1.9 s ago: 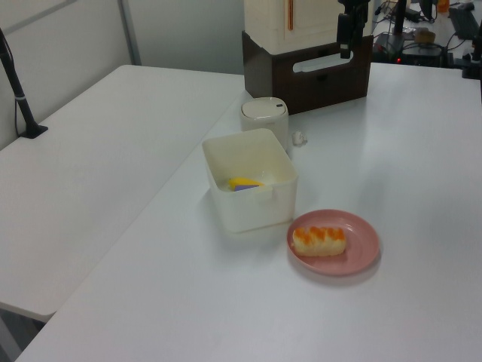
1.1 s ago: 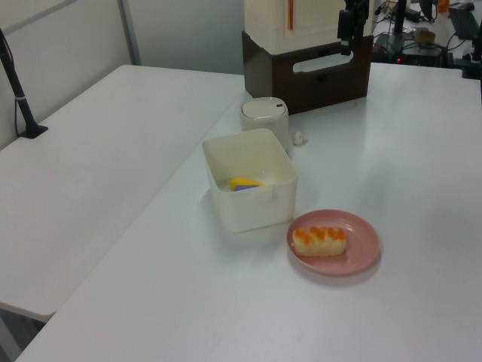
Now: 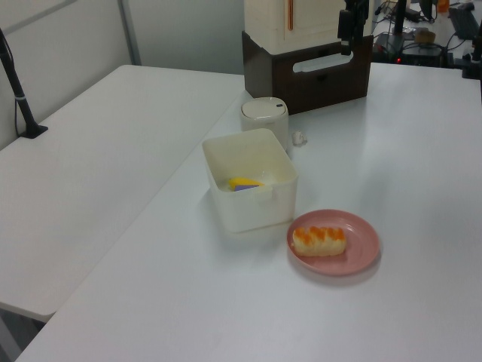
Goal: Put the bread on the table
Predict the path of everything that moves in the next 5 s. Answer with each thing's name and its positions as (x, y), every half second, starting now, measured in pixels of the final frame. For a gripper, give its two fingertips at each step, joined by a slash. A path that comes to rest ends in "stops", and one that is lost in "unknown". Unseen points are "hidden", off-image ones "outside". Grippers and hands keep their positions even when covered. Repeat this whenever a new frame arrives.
gripper: (358, 42)/(346, 55) (358, 42)/(347, 55) (358, 42)/(347, 55) (356, 43)/(347, 57) (355, 56)/(348, 71) (356, 80)/(357, 101) (362, 106)/(369, 131) (356, 122)/(358, 149) (345, 152)/(338, 181) (340, 171)/(332, 200) (331, 203)/(319, 232)

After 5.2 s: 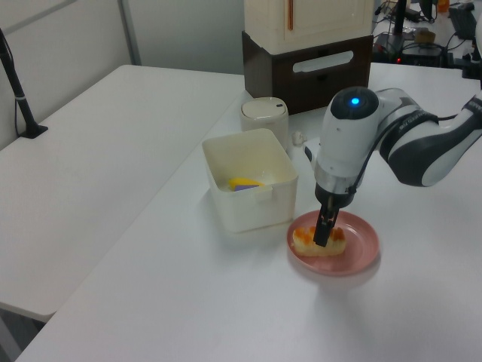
toasted bread roll: (319, 241) (319, 241) (318, 235) (340, 206) (343, 166) (356, 144) (365, 160) (380, 168) stops
gripper: (332, 212)/(321, 243) (333, 223)/(324, 253) (326, 232)/(325, 237) (345, 202)/(345, 205) (349, 160)/(351, 163) (362, 138)/(364, 140) (367, 151)/(370, 154) (355, 136)/(369, 156) (342, 112)/(350, 136) (341, 70)/(338, 89) (347, 52)/(339, 65)

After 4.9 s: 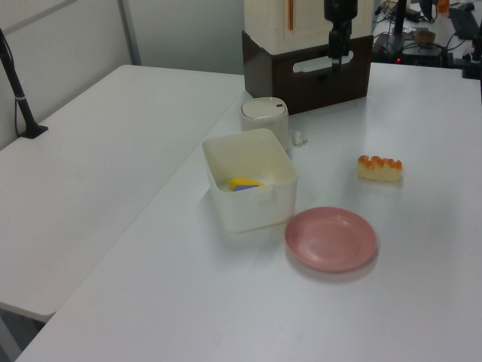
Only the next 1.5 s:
gripper: (345, 56)/(338, 71) (348, 46)/(336, 58) (352, 42)/(339, 54) (355, 33)/(342, 44)

